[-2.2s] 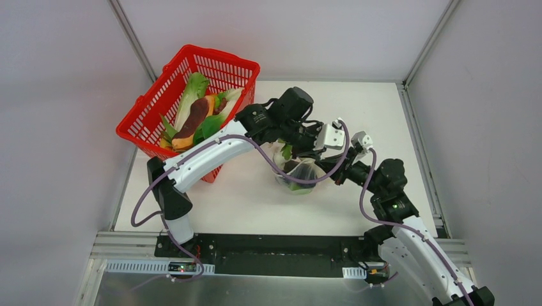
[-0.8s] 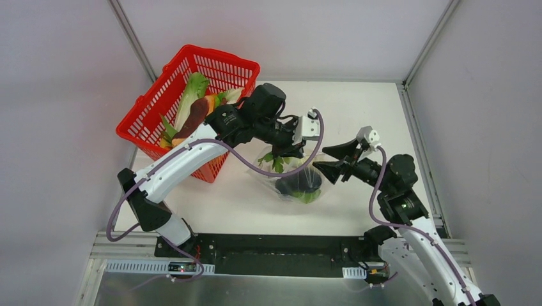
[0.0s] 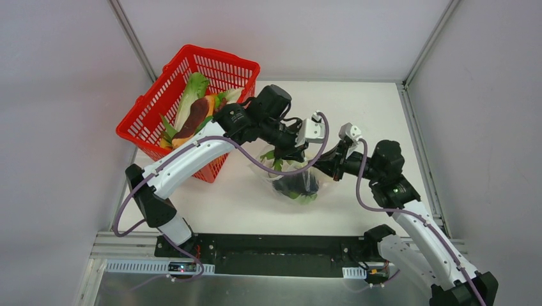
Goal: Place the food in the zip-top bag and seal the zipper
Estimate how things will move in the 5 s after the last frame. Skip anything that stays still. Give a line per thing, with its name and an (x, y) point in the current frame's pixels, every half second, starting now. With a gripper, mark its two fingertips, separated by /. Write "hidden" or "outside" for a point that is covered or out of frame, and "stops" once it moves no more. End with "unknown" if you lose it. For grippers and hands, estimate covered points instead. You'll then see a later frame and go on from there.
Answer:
clear zip-top bag of food: (292, 175) (296, 172) (306, 165) (304, 167) (306, 167) (308, 167) (307, 166) (305, 165) (307, 166) (309, 164) (305, 162)
robot's left gripper: (306, 159)/(305, 160) (299, 153)/(299, 155) (289, 149)/(289, 150) (298, 142)/(302, 156) (291, 147)/(297, 167) (299, 149)/(305, 164) (294, 144)/(300, 162) (294, 128)/(301, 148) (293, 141)/(301, 161) (297, 140)/(305, 159) (288, 129)/(296, 153)
robot's right gripper: (309, 160)/(309, 160) (319, 153)/(319, 153) (328, 149)/(328, 149) (325, 150)/(325, 150) stops

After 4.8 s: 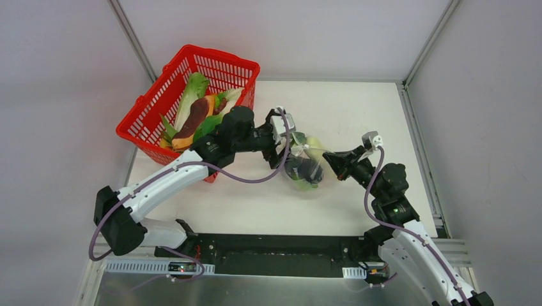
clear zip-top bag of food: (306, 161) (304, 164) (302, 165) (303, 165) (304, 163) (305, 161) (310, 160) (310, 157) (305, 162) (298, 177) (313, 196)
robot's left gripper: (289, 134)/(297, 157) (305, 127)/(308, 151) (305, 150)/(304, 157) (304, 150)/(304, 152) (294, 148)/(294, 150) (283, 149)/(284, 151) (272, 152)/(273, 154) (262, 139)/(270, 154) (254, 128)/(270, 147) (244, 127)/(263, 144) (246, 128)/(264, 145)
robot's right gripper: (324, 153)/(324, 153) (321, 154)/(321, 154) (321, 155)/(321, 155) (323, 154)/(323, 154) (328, 150)/(328, 150) (332, 148)/(332, 148) (337, 146)/(337, 146) (338, 143)/(338, 143) (333, 114)/(333, 114) (308, 167)/(314, 160) (307, 159)/(311, 150)

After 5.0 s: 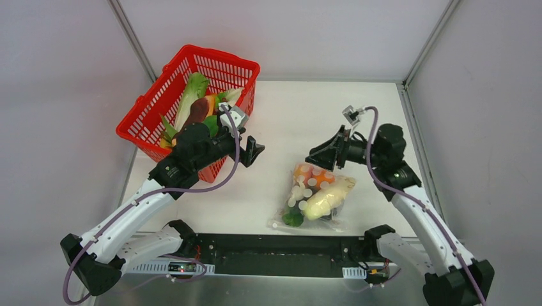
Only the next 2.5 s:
clear zip-top bag of food: (314, 198) (313, 198) (312, 192) (303, 187) stops
robot's left gripper: (246, 128)/(264, 145) (245, 130)/(264, 147) (245, 131)/(263, 148) (227, 127)/(251, 142) (181, 122)/(211, 121) (170, 133)/(198, 124)
robot's right gripper: (306, 158)/(309, 152) (303, 198)/(306, 198) (294, 170)/(301, 171) (307, 132)/(322, 134) (353, 120)/(370, 134) (349, 123)/(366, 134)

